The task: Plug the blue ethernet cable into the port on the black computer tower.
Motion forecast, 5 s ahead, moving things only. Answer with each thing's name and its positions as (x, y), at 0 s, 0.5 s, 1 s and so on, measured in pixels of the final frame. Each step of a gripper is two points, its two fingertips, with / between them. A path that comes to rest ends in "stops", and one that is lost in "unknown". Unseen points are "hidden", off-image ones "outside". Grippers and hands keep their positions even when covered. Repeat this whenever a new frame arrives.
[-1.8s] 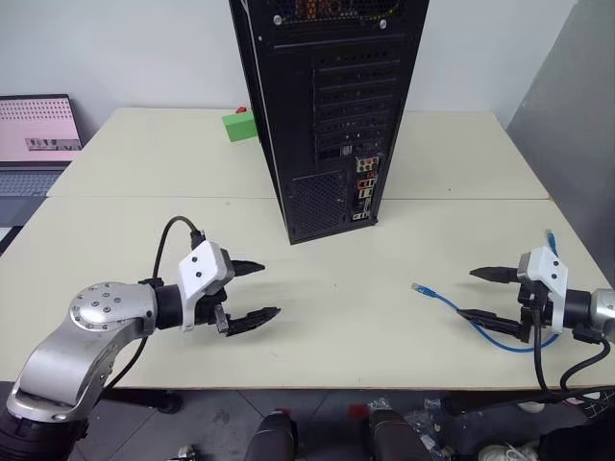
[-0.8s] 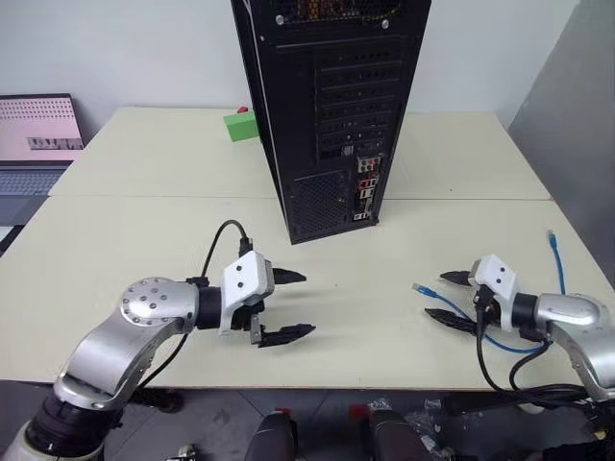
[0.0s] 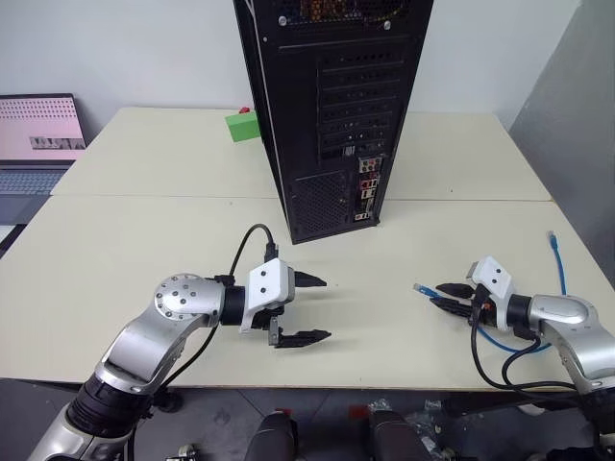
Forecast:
blue ethernet cable: (514, 307) (471, 302) (456, 304) (453, 304) (450, 304) (446, 298) (445, 294) (444, 295) (443, 296) (444, 288) (446, 274)
left gripper: (327, 283)/(332, 333) (339, 277)/(345, 322) (346, 278)/(349, 313) (351, 288)/(351, 301) (347, 294)/(346, 302) (345, 279)/(342, 288) (345, 271)/(342, 281) (347, 270)/(343, 281) (347, 265)/(344, 284) (336, 250)/(342, 273) (318, 229)/(339, 251)
right gripper: (435, 287)/(430, 300) (383, 286)/(382, 293) (367, 290)/(367, 298) (361, 292)/(361, 299) (371, 283)/(370, 305) (368, 277)/(361, 302) (357, 272)/(348, 296) (351, 272)/(344, 286) (350, 274)/(345, 281) (357, 255)/(352, 262) (369, 223)/(364, 229)

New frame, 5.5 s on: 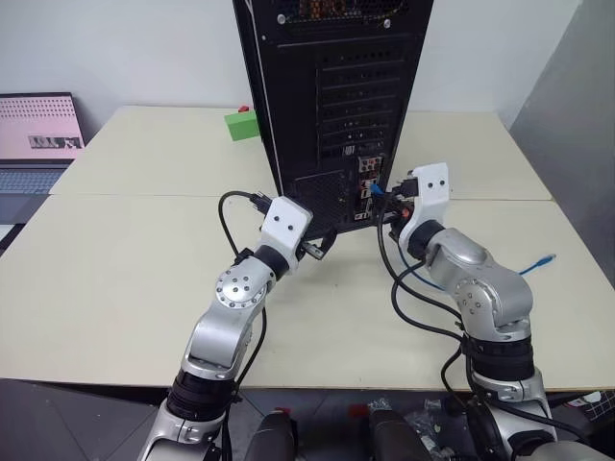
blue ethernet cable: (449, 259) (447, 259) (445, 260) (444, 260) (444, 260) (442, 259) (439, 257) (433, 255) stops
left gripper: (300, 207)/(336, 229) (300, 207)/(336, 229) (300, 207)/(336, 229) (300, 207)/(336, 229) (300, 207)/(336, 229) (300, 207)/(336, 229) (300, 207)/(336, 229) (300, 209)/(336, 230) (297, 208)/(333, 230) (291, 207)/(328, 232) (282, 208)/(318, 239)
right gripper: (381, 191)/(377, 196) (378, 190)/(373, 194) (376, 190)/(372, 195) (375, 192)/(370, 197) (374, 192)/(369, 196) (372, 191)/(367, 196) (369, 190)/(364, 195) (366, 187)/(361, 192) (366, 182)/(354, 198) (380, 190)/(356, 213) (403, 202)/(376, 229)

